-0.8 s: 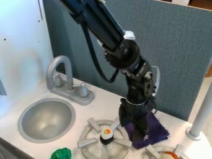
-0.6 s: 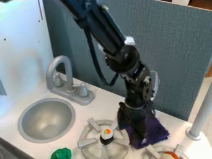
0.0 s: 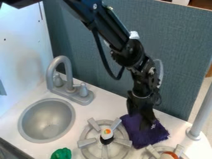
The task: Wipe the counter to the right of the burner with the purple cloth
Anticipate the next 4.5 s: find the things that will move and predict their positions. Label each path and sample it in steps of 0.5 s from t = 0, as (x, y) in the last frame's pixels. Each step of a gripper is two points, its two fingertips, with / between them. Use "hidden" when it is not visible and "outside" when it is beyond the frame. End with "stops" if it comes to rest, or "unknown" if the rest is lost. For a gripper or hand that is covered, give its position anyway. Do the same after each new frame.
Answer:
purple cloth: (144, 128) (144, 128) (144, 128) (147, 126) (152, 126) (157, 126) (159, 123) (156, 124) (151, 125) (151, 125)
black robot gripper: (131, 116)/(142, 130) (131, 114)/(143, 129) (129, 119)/(141, 133) (131, 121)/(145, 133) (137, 122)/(154, 132) (143, 122)/(162, 131) (145, 119)/(163, 127) (142, 122)/(162, 126) (138, 124)/(160, 126) (123, 120)/(142, 125)

